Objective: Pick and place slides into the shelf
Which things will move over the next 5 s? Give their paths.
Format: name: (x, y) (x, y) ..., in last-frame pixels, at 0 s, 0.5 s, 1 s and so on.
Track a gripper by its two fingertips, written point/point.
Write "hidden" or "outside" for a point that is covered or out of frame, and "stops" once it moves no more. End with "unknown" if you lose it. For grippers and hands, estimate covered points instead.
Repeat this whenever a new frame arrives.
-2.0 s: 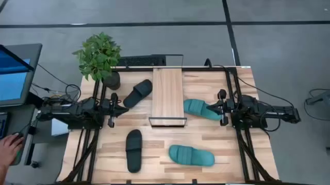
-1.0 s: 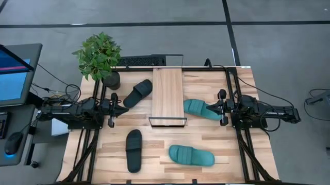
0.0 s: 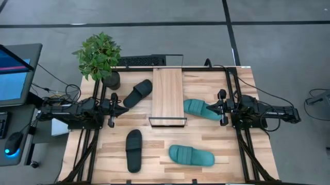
robot's left gripper: (129, 110)/(129, 110) (129, 110)/(129, 110) (129, 110)/(129, 110) (129, 106)/(129, 106) (118, 100)/(118, 101) (117, 108)/(117, 108) (127, 103)/(127, 103) (130, 107)/(130, 107) (130, 118)/(130, 118) (123, 126)/(123, 126) (115, 118)/(115, 118)

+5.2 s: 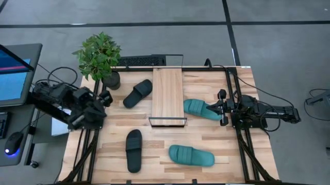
robot's left gripper: (106, 115)/(106, 115) (103, 114)/(103, 114) (110, 117)/(110, 117) (124, 120)/(124, 120) (130, 116)/(130, 116) (134, 114)/(134, 114) (133, 114)/(133, 114) (130, 109)/(130, 109) (132, 112)/(132, 112) (136, 114)/(136, 114) (131, 109)/(131, 109)

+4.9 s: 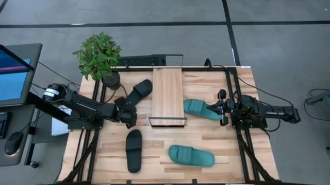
black slide sandal: (138, 94) (138, 94) (138, 94) (138, 94) (138, 93) (137, 92) (135, 96) (134, 104) (134, 104) (141, 104) (149, 104)
robot's left gripper: (132, 111)/(132, 111) (132, 108)/(133, 109) (131, 106)/(131, 110) (129, 105)/(129, 109) (127, 104)/(127, 109) (127, 107)/(127, 108) (125, 113)/(125, 114) (123, 119)/(123, 119) (124, 120)/(124, 120) (127, 117)/(127, 117) (134, 114)/(134, 115)

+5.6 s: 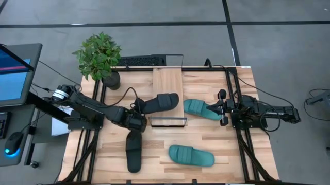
black slide sandal: (159, 104) (161, 106) (163, 108) (163, 108) (164, 108) (165, 108) (165, 108) (164, 108) (164, 109) (164, 111) (165, 114)
robot's left gripper: (142, 110)/(141, 111) (145, 112)/(145, 112) (145, 114)/(145, 114) (146, 114)/(146, 115) (147, 112)/(147, 112) (147, 113)/(147, 114) (147, 113)/(147, 114) (146, 114)/(145, 114) (145, 113)/(145, 113) (146, 115)/(146, 115) (147, 116)/(147, 116)

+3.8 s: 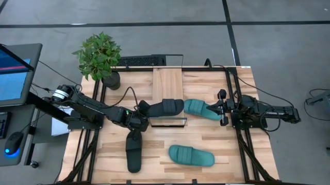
black slide sandal: (163, 108) (164, 111) (165, 113) stops

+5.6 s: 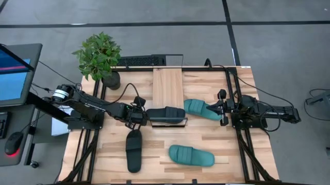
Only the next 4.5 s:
robot's left gripper: (141, 111)/(141, 111) (135, 115)/(135, 115) (130, 125)/(130, 125) (119, 149)/(119, 149) (119, 161)/(119, 161) (127, 174)/(127, 174) (132, 182)/(132, 182) (134, 178)/(134, 179) (134, 173)/(132, 179) (133, 171)/(131, 177)

